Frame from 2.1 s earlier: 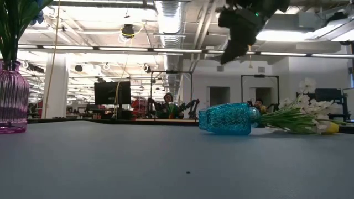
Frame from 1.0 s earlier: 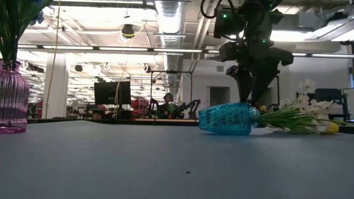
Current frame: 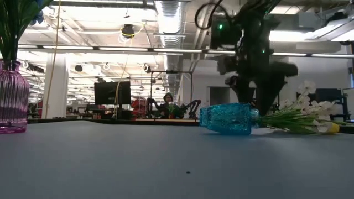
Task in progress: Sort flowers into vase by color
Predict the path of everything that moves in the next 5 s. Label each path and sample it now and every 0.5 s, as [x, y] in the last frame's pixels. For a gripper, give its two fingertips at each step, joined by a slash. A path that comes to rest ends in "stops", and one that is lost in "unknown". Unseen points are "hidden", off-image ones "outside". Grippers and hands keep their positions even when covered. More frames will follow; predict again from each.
blue glass vase: [230, 118] [230, 118] [236, 118] [245, 116] [212, 104] [197, 114] [195, 118] stops
bunch of white flowers: [296, 114] [297, 114] [299, 114] [299, 115] [278, 119] [273, 120] stops
yellow tulip: [306, 125] [306, 125] [309, 124] [308, 123] [290, 127] [288, 128] stops
single flower with thin green stem: [318, 120] [318, 120] [320, 118] [322, 117] [326, 123] stops
black robot gripper: [247, 113]/[261, 118] [247, 118]/[260, 124] [250, 120]/[263, 125] [253, 114]/[268, 117] [221, 99]/[236, 109] [212, 90]/[237, 107] [220, 63]/[236, 69] [230, 39]/[243, 48] [221, 28]/[241, 46] [217, 45]/[226, 49] [218, 86]/[226, 85]

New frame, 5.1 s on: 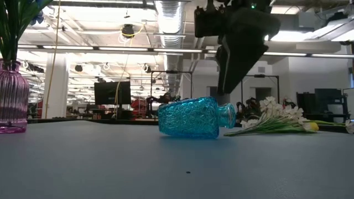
blue glass vase: [195, 118] [195, 118] [188, 118] [187, 118] [186, 118] [187, 114] [185, 73] [190, 91] [194, 104] [196, 103] [191, 104]
black robot gripper: [218, 95]/[227, 94] [231, 108]/[240, 112] [221, 122]/[225, 127] [211, 118]/[220, 126] [205, 117]/[218, 126] [209, 115]/[218, 123] [206, 74]/[212, 79] [201, 82]/[207, 86] [197, 87]/[203, 91] [198, 87]/[204, 91] [192, 87]/[200, 92]

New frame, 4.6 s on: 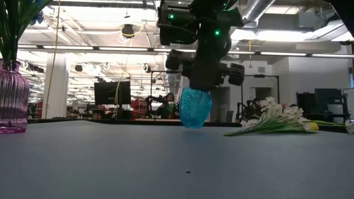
blue glass vase: [196, 104] [189, 103] [188, 105] [184, 106] [185, 106] [218, 118] [222, 118] [222, 118] [222, 118] [215, 118] [206, 84]
black robot gripper: [198, 87]/[205, 91] [190, 87]/[198, 92] [186, 86]/[199, 93] [178, 83]/[193, 90] [172, 80]/[188, 90] [179, 79]/[195, 91] [215, 68]/[230, 72] [228, 89]/[240, 99] [233, 104]/[243, 113] [230, 106]/[236, 110] [219, 68]/[224, 71]

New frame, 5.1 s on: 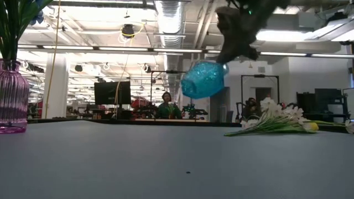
blue glass vase: [205, 79] [197, 92] [192, 103] [191, 106] stops
black robot gripper: [217, 62]/[222, 65] [199, 65]/[202, 67] [190, 76]/[194, 79] [191, 65]/[196, 69] [218, 54]/[223, 56] [262, 77]/[267, 77] [290, 103]/[299, 104] [309, 120]/[319, 121] [314, 122]/[324, 123] [307, 112]/[315, 113] [281, 83]/[286, 83]

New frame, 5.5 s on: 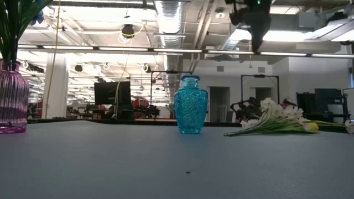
single flower with thin green stem: [327, 124] [327, 124] [327, 124] [327, 124] [327, 124] [327, 124] [327, 104] hidden hidden hidden hidden
black robot gripper: [254, 54]/[257, 54] [277, 84]/[284, 85] [300, 115]/[311, 116] [306, 123]/[316, 124] [309, 124]/[314, 124] [311, 124]/[314, 124] [303, 106]/[306, 106] outside outside outside outside

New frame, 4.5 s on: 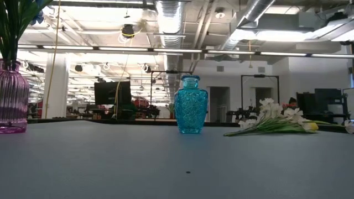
single flower with thin green stem: hidden hidden hidden hidden hidden hidden hidden [168, 4] [159, 3] stops

